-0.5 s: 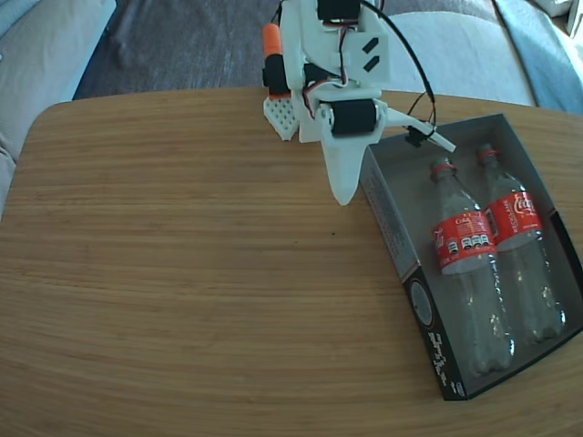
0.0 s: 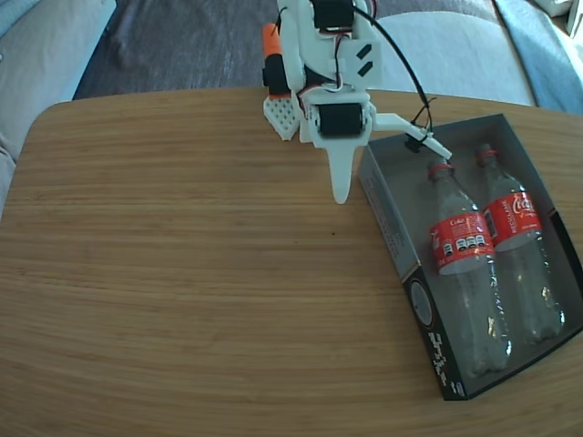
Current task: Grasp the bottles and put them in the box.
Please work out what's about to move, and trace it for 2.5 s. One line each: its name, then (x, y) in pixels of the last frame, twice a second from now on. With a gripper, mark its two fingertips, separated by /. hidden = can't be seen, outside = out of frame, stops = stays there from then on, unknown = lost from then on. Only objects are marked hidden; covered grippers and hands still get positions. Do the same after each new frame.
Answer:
gripper: (342, 200)/(342, 200) (331, 203)/(331, 203) (309, 205)/(309, 205) (302, 206)/(302, 206) stops

